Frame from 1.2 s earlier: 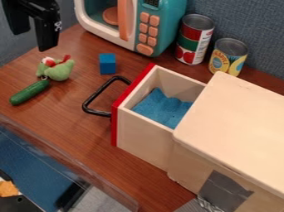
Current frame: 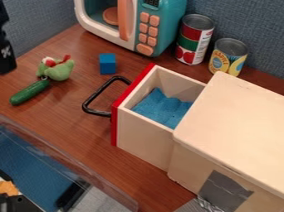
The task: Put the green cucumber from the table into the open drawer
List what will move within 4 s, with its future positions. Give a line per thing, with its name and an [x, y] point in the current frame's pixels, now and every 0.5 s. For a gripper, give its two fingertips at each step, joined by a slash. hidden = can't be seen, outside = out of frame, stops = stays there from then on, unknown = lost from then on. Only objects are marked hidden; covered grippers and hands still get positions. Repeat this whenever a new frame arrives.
green cucumber: [30, 92] [30, 92] [30, 92] [30, 92] [30, 89] [25, 77] [60, 75] [118, 78] [160, 85]
black robot gripper: [7, 72]/[0, 55] [15, 93]/[0, 76] [28, 96]/[10, 82] [39, 95]/[23, 85] [38, 93]/[29, 86] [37, 81]/[27, 74] [75, 79]/[65, 71] [132, 83]/[121, 75] [174, 90]/[162, 82]

